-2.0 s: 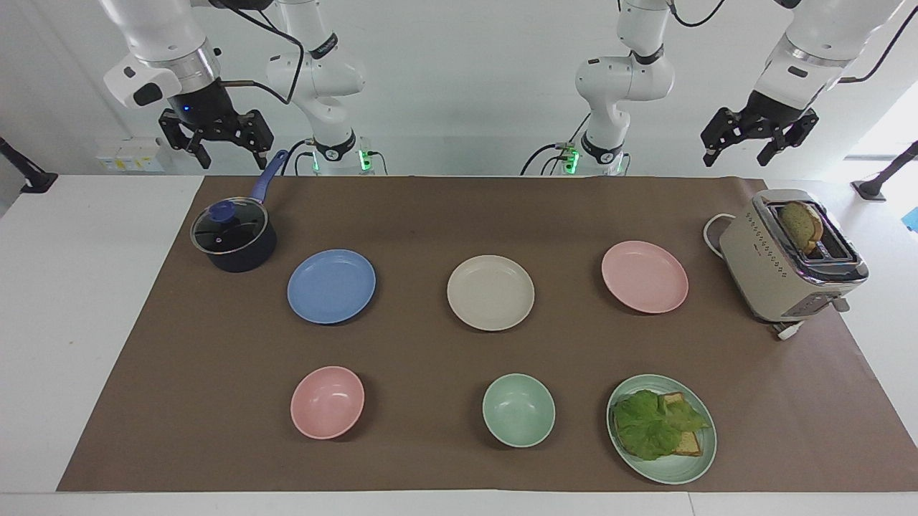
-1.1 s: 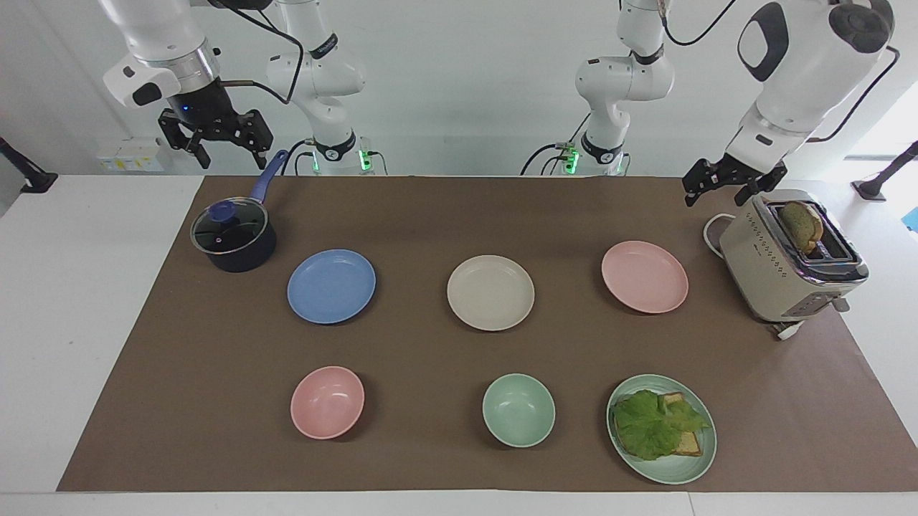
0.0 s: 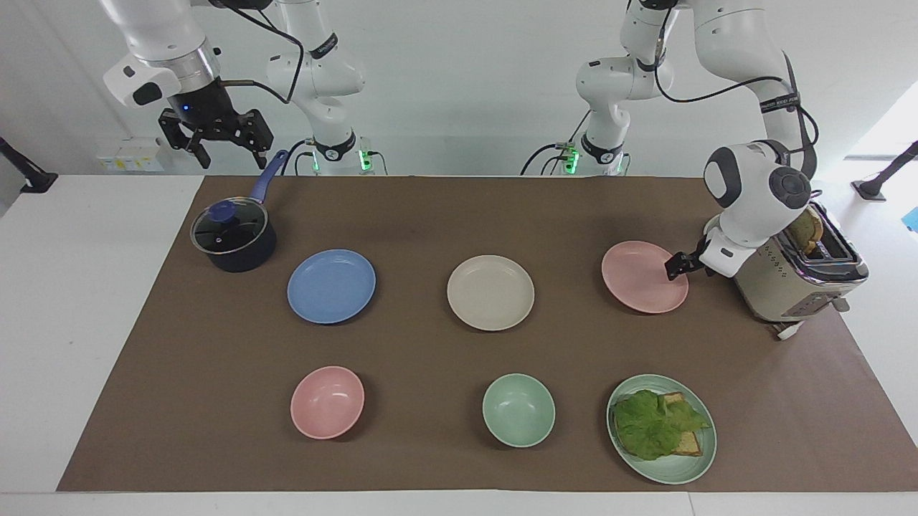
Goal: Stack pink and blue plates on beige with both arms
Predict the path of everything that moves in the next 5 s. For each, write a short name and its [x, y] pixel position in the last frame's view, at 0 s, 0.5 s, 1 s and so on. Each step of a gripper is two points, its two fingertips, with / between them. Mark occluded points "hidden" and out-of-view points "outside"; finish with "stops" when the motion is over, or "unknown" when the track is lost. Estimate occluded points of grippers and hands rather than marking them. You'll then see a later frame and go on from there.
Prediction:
pink plate: [645, 277] [645, 277] [647, 274] [640, 265] [596, 262] [526, 260] [500, 274] [492, 286] stops
robot's left gripper: [673, 277]/[708, 273] [669, 276]/[699, 272] [681, 272]/[683, 272] [692, 249]/[694, 249] [635, 255]/[637, 255] [563, 251]/[565, 251] [539, 265]/[541, 265] [528, 275]/[530, 275] [524, 276]/[539, 275] [540, 280]/[572, 276] [625, 265]/[663, 259]
robot's right gripper: [209, 164]/[261, 165] [209, 164]/[261, 165] [208, 164]/[261, 165] [208, 164]/[260, 165] [208, 164]/[260, 165] [207, 163]/[259, 164] [208, 161]/[259, 162] [204, 161]/[255, 162] [204, 161]/[255, 163] [204, 162]/[255, 164] [218, 192]/[267, 193]

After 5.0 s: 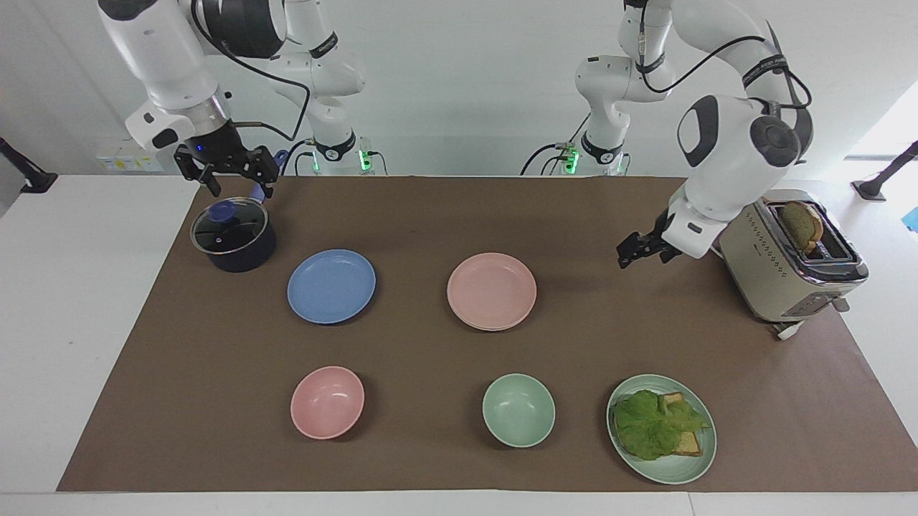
blue plate: [331, 285] [331, 285] [331, 285] [331, 285] [330, 278] [329, 271] [374, 253] [471, 262] [495, 272] [502, 278] [497, 281]
robot's left gripper: [624, 265]/[662, 259] [692, 236]/[738, 232] [711, 203]/[760, 199] stops
robot's right gripper: [218, 191]/[267, 192] [258, 254]/[300, 250] [271, 272]/[309, 267] [277, 280]/[308, 276] [291, 280]/[296, 279] [285, 269]/[287, 269] [330, 250]/[333, 250] [425, 254]/[428, 254] [454, 263]/[456, 263] [459, 270]/[462, 270] [455, 274]/[457, 274]

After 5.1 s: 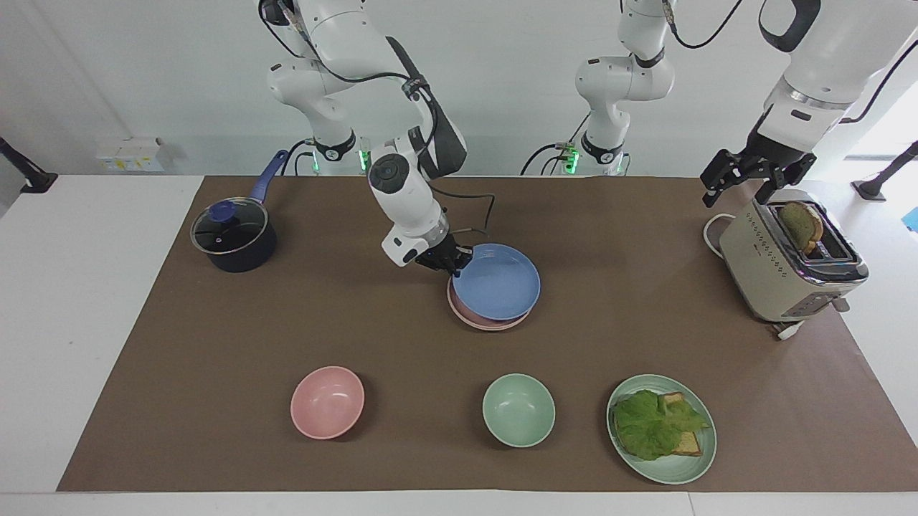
robot's right gripper: [455, 275]/[457, 274] [448, 278]/[453, 277] [428, 279]/[461, 277] [362, 286]/[404, 285] [301, 250]/[347, 253] [242, 210]/[290, 214] [204, 174]/[255, 179] [201, 163]/[254, 168] [206, 166]/[258, 170] stops

